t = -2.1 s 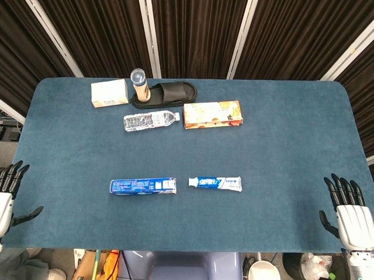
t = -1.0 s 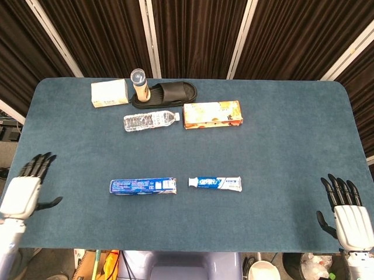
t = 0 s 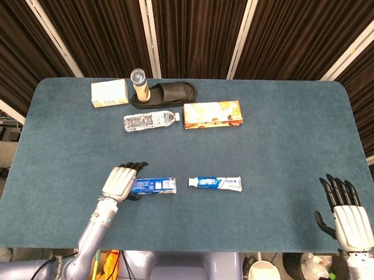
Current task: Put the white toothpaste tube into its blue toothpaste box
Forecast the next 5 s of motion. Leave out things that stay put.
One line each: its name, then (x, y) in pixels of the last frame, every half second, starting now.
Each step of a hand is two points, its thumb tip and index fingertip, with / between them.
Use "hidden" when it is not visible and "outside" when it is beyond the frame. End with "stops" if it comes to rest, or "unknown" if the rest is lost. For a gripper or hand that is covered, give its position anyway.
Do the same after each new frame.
blue toothpaste box: (143, 186) (143, 189) (139, 185) (115, 172) (88, 159) (77, 152) (70, 149) (69, 149) (70, 150) (74, 151) (91, 152)
white and blue toothpaste tube: (215, 183) (215, 183) (215, 183) (215, 183) (215, 183) (215, 183) (215, 183) (215, 184) (216, 184) (218, 180) (233, 159)
left hand: (140, 198)/(147, 164) (148, 201)/(154, 174) (147, 194)/(150, 172) (122, 180)/(123, 158) (97, 166)/(94, 144) (88, 159)/(81, 136) (82, 155)/(74, 132) (82, 155)/(73, 132) (83, 155)/(74, 133) (86, 157)/(79, 134) (101, 159)/(98, 137)
right hand: (316, 212)/(320, 178) (317, 212)/(322, 178) (318, 212)/(323, 179) (312, 206)/(315, 173) (285, 197)/(282, 165) (242, 193)/(233, 163) (225, 194)/(214, 165) (223, 193)/(215, 170) (222, 193)/(218, 176) (225, 190)/(222, 173) (241, 169)/(237, 152)

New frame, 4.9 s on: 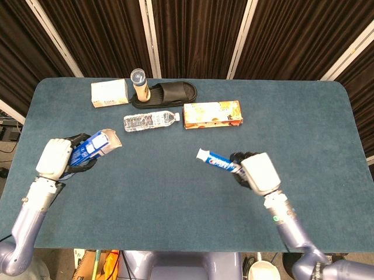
blue toothpaste box: (85, 153) (116, 150) (133, 150) (145, 146) (157, 145) (171, 144) (182, 143) (192, 146) (200, 145) (207, 142) (213, 140)
white and blue toothpaste tube: (227, 164) (255, 139) (261, 145) (262, 143) (265, 135) (266, 131) (264, 132) (264, 133) (265, 134) (268, 134) (272, 132)
left hand: (96, 159)/(91, 137) (124, 158)/(125, 136) (142, 157)/(145, 136) (155, 153)/(157, 131) (168, 153)/(169, 131) (181, 153)/(183, 130) (190, 151)/(192, 128) (199, 154)/(202, 131) (206, 154)/(210, 131) (211, 152)/(216, 128) (216, 150)/(221, 126)
right hand: (235, 174)/(231, 157) (267, 148)/(261, 131) (269, 152)/(261, 140) (269, 150)/(261, 139) (271, 143)/(264, 131) (271, 140)/(264, 128) (269, 141)/(261, 129) (269, 142)/(262, 130) (270, 143)/(263, 131) (273, 143)/(267, 131) (278, 141)/(270, 126)

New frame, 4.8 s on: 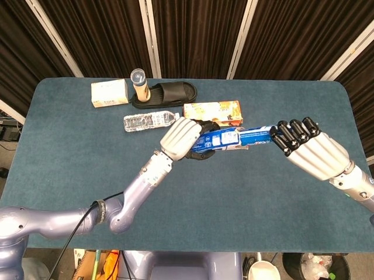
blue toothpaste box: (211, 141) (215, 139) (217, 136) (219, 135) (221, 138) (223, 140) (227, 141) (230, 143) (230, 142) (227, 141) (205, 141)
white and blue toothpaste tube: (271, 134) (273, 130) (278, 127) (282, 125) (282, 125) (281, 125) (280, 126) (281, 125) (276, 126) hidden hidden
left hand: (214, 151)/(219, 127) (219, 149)/(223, 124) (223, 146)/(227, 122) (226, 145)/(229, 120) (230, 146)/(232, 122) (234, 148)/(235, 123) (238, 149)/(239, 123) (242, 151)/(242, 125) (242, 150)/(242, 124) (240, 148)/(239, 122) (218, 149)/(218, 123)
right hand: (277, 142)/(271, 129) (279, 139)/(267, 121) (282, 135)/(267, 116) (287, 134)/(272, 114) (287, 134)/(270, 116) (288, 135)/(270, 119) (291, 136)/(273, 121) (295, 133)/(280, 117) (302, 127)/(293, 110) (307, 129)/(304, 113) (320, 119)/(320, 98)

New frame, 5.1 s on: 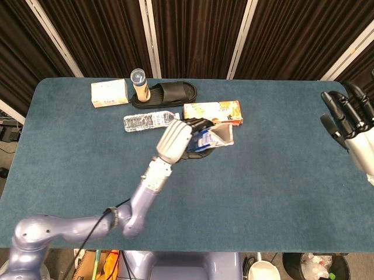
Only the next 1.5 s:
blue toothpaste box: (199, 141) (149, 167) (137, 184) (142, 185)
left hand: (213, 149)/(213, 124) (159, 174)/(163, 153) (141, 193)/(148, 169) (127, 177)/(133, 141)
right hand: (323, 117)/(323, 93) (313, 119)/(311, 97) (305, 128)/(301, 107) (305, 147)/(302, 123)

